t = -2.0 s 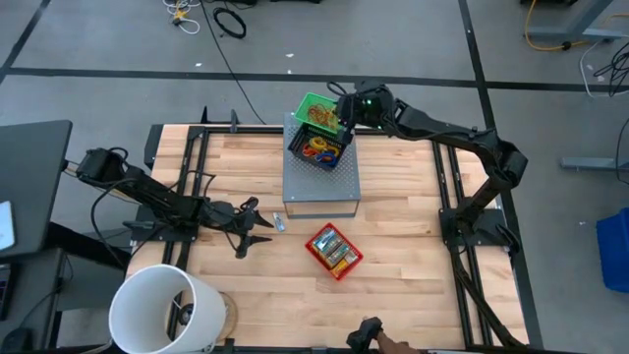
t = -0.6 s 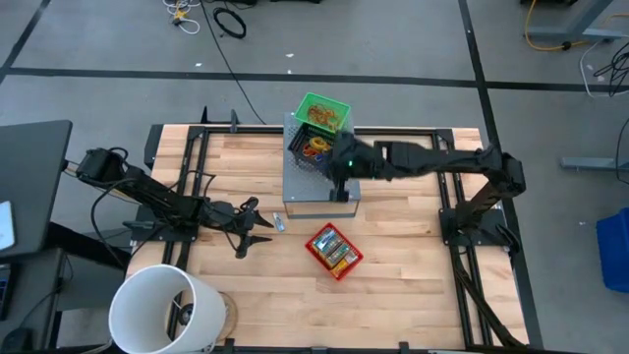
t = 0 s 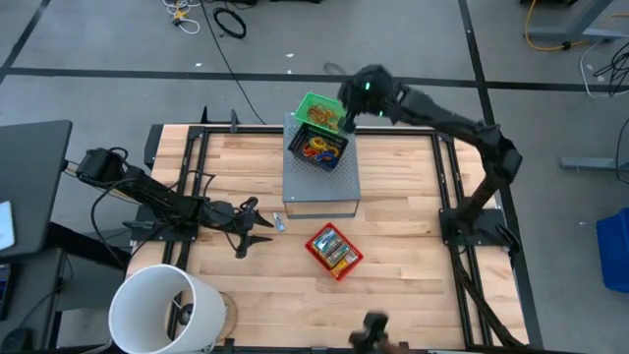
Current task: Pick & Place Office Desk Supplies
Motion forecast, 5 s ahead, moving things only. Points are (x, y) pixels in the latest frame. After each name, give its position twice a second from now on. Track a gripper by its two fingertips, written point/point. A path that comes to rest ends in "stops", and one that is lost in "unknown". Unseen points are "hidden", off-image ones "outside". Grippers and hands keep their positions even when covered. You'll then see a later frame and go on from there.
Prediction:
robot's right gripper: (337, 101)/(337, 101) (340, 88)/(340, 88) (328, 85)/(328, 85) (328, 94)/(328, 94) (327, 97)/(327, 97) (323, 104)/(323, 104) (320, 99)/(320, 99) (309, 148)/(309, 148) (317, 196)/(317, 196) (318, 184)/(318, 184) (322, 183)/(322, 183)

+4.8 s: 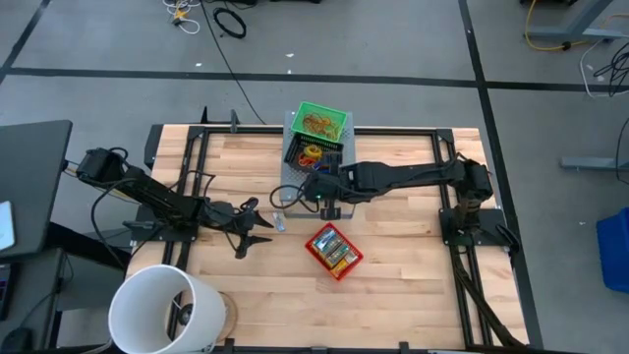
robot's right gripper: (319, 183)/(319, 183) (327, 179)/(327, 179) (331, 173)/(331, 173) (335, 167)/(335, 167) (340, 170)/(340, 170) (346, 219)/(346, 219) (331, 277)/(332, 271) (330, 292)/(335, 279) (330, 281)/(334, 270) (337, 280)/(337, 280) (343, 270)/(343, 270)

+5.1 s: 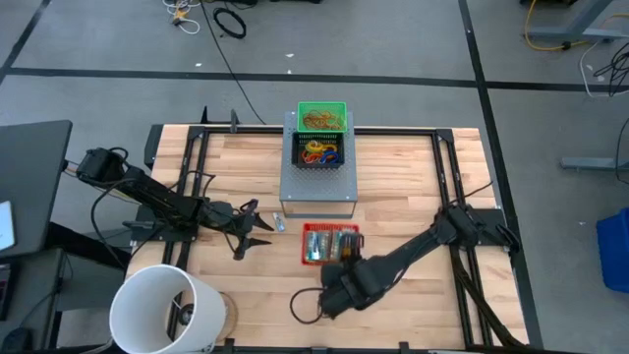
red basket of small packs: (330, 244) (320, 217) (314, 195) (315, 190) (316, 186) stops
robot's left gripper: (275, 231)/(272, 244) (275, 232)/(272, 244) (275, 232)/(272, 244) (275, 232)/(271, 245) (275, 232)/(271, 245) (275, 233)/(271, 245) (275, 233)/(271, 245) (275, 232)/(272, 245) (275, 242)/(270, 255) (273, 246)/(268, 259) (270, 251)/(264, 265)
robot's right gripper: (344, 262)/(344, 261) (335, 225)/(335, 225) (330, 215)/(330, 215) (331, 210)/(331, 210) (330, 207)/(330, 207) (330, 208)/(330, 200) (324, 208)/(325, 197) (319, 210)/(320, 199) (302, 302)/(300, 297) (273, 331)/(270, 324) (320, 315)/(318, 309)

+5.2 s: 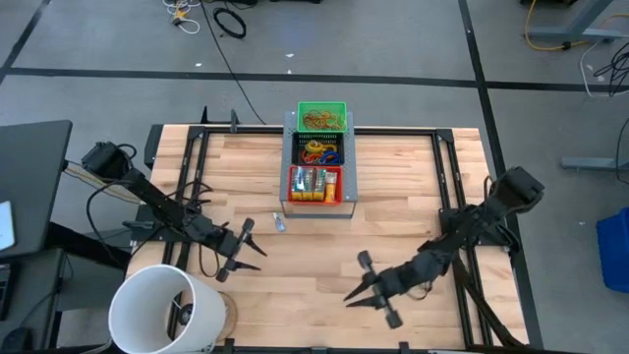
robot's left gripper: (268, 256)/(262, 269) (274, 240)/(269, 252) (278, 225)/(276, 237) (278, 225)/(276, 237) (278, 223)/(276, 235) (278, 223)/(276, 235) (279, 216)/(278, 228) (281, 210)/(279, 220) (281, 198)/(279, 208) (265, 204)/(263, 213) (256, 199)/(254, 209)
robot's right gripper: (344, 306)/(341, 301) (382, 277)/(379, 273) (399, 266)/(397, 262) (417, 255)/(415, 250) (404, 218)/(403, 215) (396, 211)/(396, 210) (395, 215)/(395, 214) stops

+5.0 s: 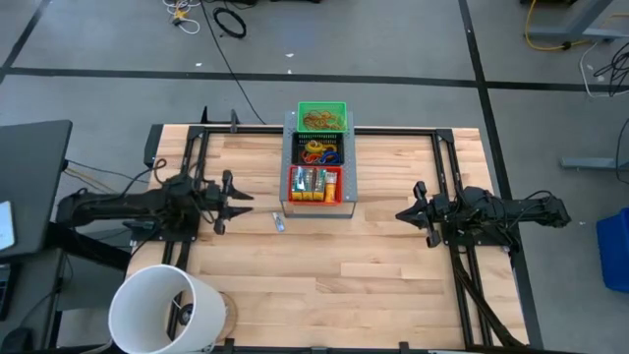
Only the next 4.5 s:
robot's left gripper: (256, 199)/(254, 209) (248, 195)/(248, 204) (247, 200)/(245, 210) (247, 203)/(245, 212) (244, 209)/(241, 218) stops

